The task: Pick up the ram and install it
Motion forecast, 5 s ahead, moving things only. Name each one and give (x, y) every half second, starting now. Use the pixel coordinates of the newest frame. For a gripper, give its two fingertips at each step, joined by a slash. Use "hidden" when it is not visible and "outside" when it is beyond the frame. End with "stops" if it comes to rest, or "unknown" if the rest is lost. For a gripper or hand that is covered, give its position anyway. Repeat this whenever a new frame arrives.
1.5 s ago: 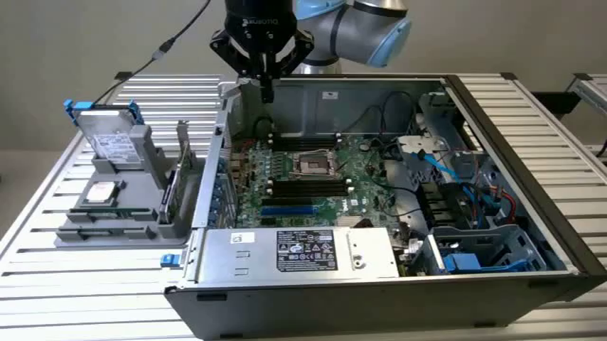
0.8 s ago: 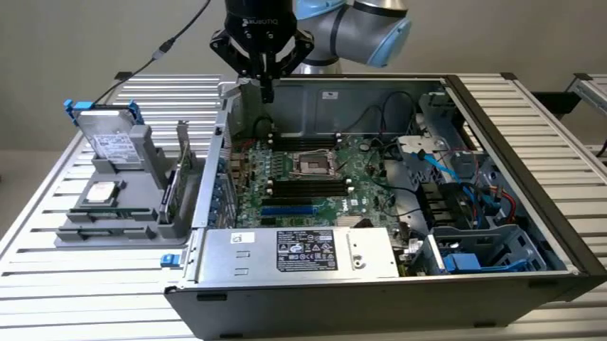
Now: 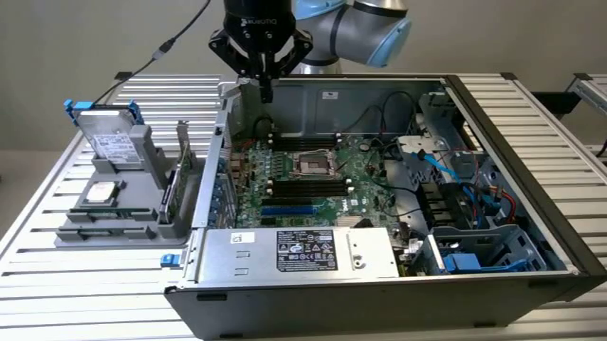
gripper: (266, 98)/(266, 98) (252, 98)/(252, 98) (237, 97)/(237, 97) (221, 98)/(221, 98) (206, 100)/(205, 100) (190, 102)/(190, 102) (174, 104)/(174, 104) (158, 106)/(158, 106) (142, 109)/(142, 109) (126, 113)/(126, 113) (113, 116)/(113, 116)

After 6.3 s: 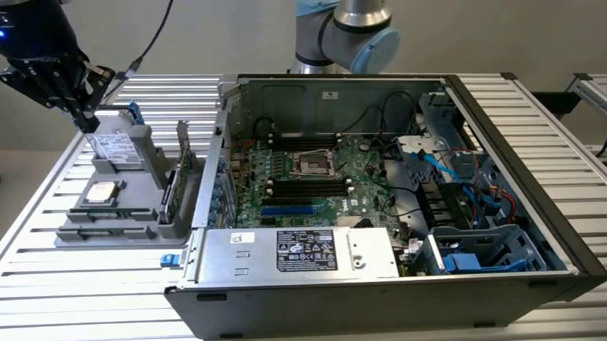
gripper: (90, 128)/(90, 128) (86, 130)/(85, 130) (86, 130)/(85, 130) (86, 130)/(85, 130) (85, 130)/(85, 130) (85, 130)/(85, 130) (85, 132)/(85, 132) (86, 134)/(85, 134) (86, 136)/(86, 136) stops

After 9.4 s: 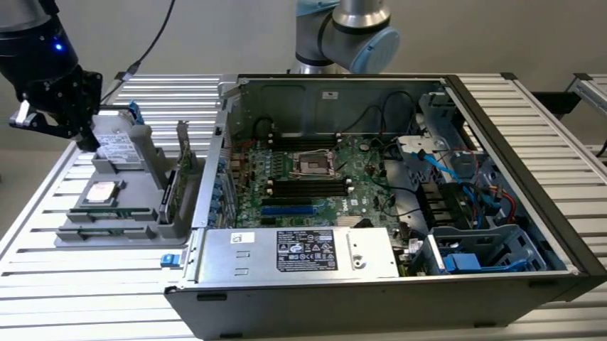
gripper: (90, 148)/(90, 148) (92, 149)/(92, 149) (93, 150)/(93, 150) (94, 152)/(94, 152) (92, 152)/(92, 152) (92, 152)/(92, 152) (94, 149)/(90, 156) (94, 149)/(87, 161) (90, 154)/(83, 167) (86, 161)/(79, 174) (84, 169)/(77, 182)

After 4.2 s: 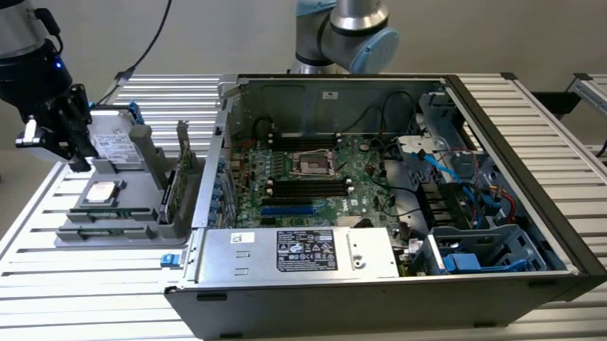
gripper: (88, 157)/(82, 170) (85, 164)/(78, 177) (84, 172)/(77, 185) (83, 180)/(76, 194) (83, 189)/(76, 203) (83, 197)/(77, 211) (87, 204)/(80, 218) (101, 208)/(95, 222) (105, 211)/(99, 225) (107, 214)/(102, 229) (109, 218)/(104, 232)

